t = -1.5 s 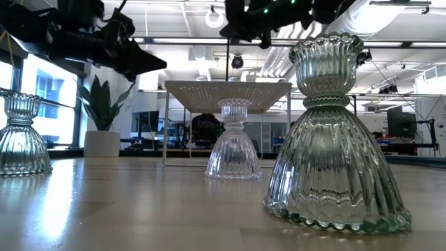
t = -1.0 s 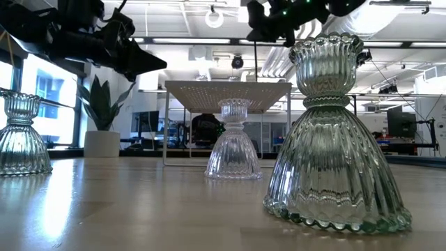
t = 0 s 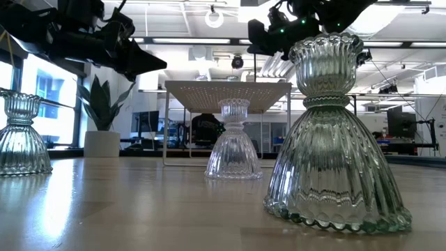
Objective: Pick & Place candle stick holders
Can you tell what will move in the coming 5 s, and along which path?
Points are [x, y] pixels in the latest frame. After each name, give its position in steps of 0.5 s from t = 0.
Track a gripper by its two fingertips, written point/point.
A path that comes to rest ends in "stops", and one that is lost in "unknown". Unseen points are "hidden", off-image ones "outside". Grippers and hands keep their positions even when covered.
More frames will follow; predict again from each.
robot's left gripper: [167, 64]/[167, 64] [167, 64]/[167, 64] [167, 64]/[167, 64] [167, 64]/[167, 64] [167, 64]/[167, 64] [167, 64]/[167, 64] [167, 65]/[167, 65] [167, 65]/[167, 65] [167, 62]/[167, 62] [155, 67]/[155, 67] [133, 65]/[129, 60]
robot's right gripper: [248, 50]/[249, 51] [247, 49]/[247, 49] [246, 46]/[246, 46] [247, 51]/[247, 51] [245, 51]/[246, 51] [245, 52]/[252, 55] [264, 41]/[271, 44] [278, 50]/[278, 50] [266, 28]/[266, 28] [268, 43]/[268, 43] [268, 43]/[268, 43]

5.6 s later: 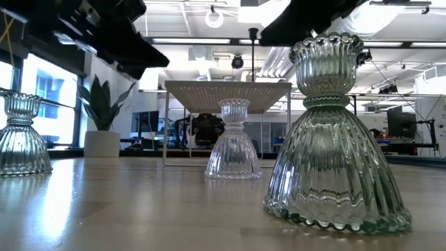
clear ribbed glass candle holder: [233, 141] [233, 141] [233, 141] [233, 141] [224, 84] [215, 82] [206, 79] [200, 79] stops
robot's right gripper: [261, 39]/[259, 44] [245, 68]/[239, 80] [229, 112]/[225, 117] [223, 110]/[220, 114] [219, 42]/[214, 56] [197, 12]/[202, 20] [193, 57]/[199, 60] [194, 65]/[199, 67] [192, 68]/[197, 71] [189, 64]/[195, 67] [207, 44]/[213, 45]

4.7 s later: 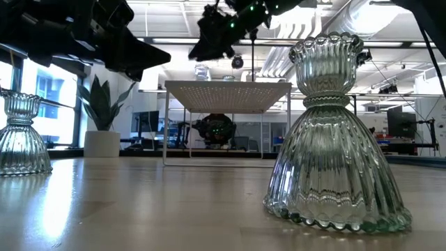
robot's left gripper: [170, 58]/[170, 58] [169, 59]/[169, 59] [170, 59]/[170, 58] [170, 58]/[170, 58] [170, 58]/[170, 58] [193, 48]/[193, 48] [213, 73]/[213, 73] [211, 79]/[211, 79] [207, 85]/[207, 85] [216, 72]/[216, 72] [133, 41]/[133, 41]
robot's right gripper: [189, 56]/[196, 59] [214, 62]/[215, 62] [209, 80]/[209, 80] [206, 81]/[206, 81] [208, 79]/[208, 79] [222, 54]/[222, 54] [247, 38]/[247, 38] [267, 42]/[267, 42] [267, 42]/[267, 42] stops

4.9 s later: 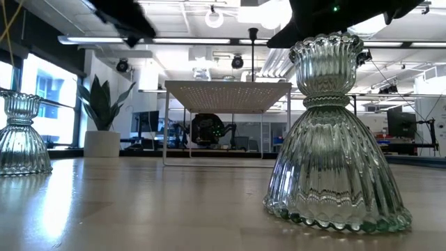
green ribbed glass candle holder: [19, 135] [19, 135] [19, 135] [31, 126] [87, 79] [143, 32] [205, 11] [229, 52] [226, 77] [223, 82] [221, 82]
robot's left gripper: [159, 37]/[159, 37] [61, 59]/[46, 43] [48, 89]/[16, 76] [49, 113]/[22, 106] [39, 119]/[20, 116] [83, 61]/[65, 48] outside [228, 48]/[233, 44] [222, 66]/[227, 64] [224, 72]/[228, 70] [223, 72]/[228, 71]

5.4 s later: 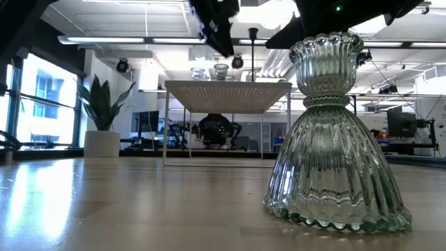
robot's left gripper: [227, 58]/[232, 56] [217, 56]/[217, 56] [213, 86]/[213, 86] [217, 86]/[217, 86] [222, 82]/[222, 82] [225, 35]/[225, 35] [166, 20]/[166, 20] [35, 46]/[35, 46] outside outside outside
robot's right gripper: [265, 46]/[265, 46] [266, 50]/[266, 50] [266, 50]/[266, 50] [267, 51]/[267, 51] [267, 52]/[267, 52] [267, 53]/[267, 53] [266, 50]/[266, 50] [266, 49]/[266, 49] [265, 41]/[265, 41] [264, 36]/[264, 36] [264, 36]/[264, 36]

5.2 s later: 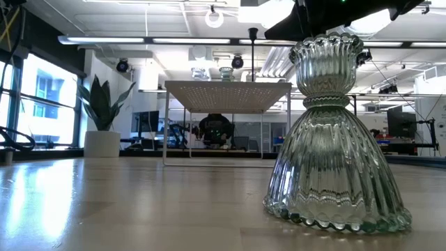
tall black candlestick holder: hidden hidden hidden hidden [175, 70] [221, 98] stops
robot's left gripper: outside outside outside outside [202, 14]/[202, 12] [235, 62]/[236, 61] [233, 56]/[233, 46] [182, 26]/[177, 16] [149, 46]/[149, 45] [146, 47]/[146, 47] [146, 49]/[146, 49]
robot's right gripper: [264, 36]/[264, 36] [264, 36]/[264, 36] [264, 36]/[264, 36] [264, 36]/[264, 36] [264, 35]/[264, 35] [264, 36]/[264, 36] [264, 37]/[264, 37] [265, 46]/[265, 46] [242, 45]/[245, 56] [223, 46]/[228, 62] [210, 42]/[214, 54]

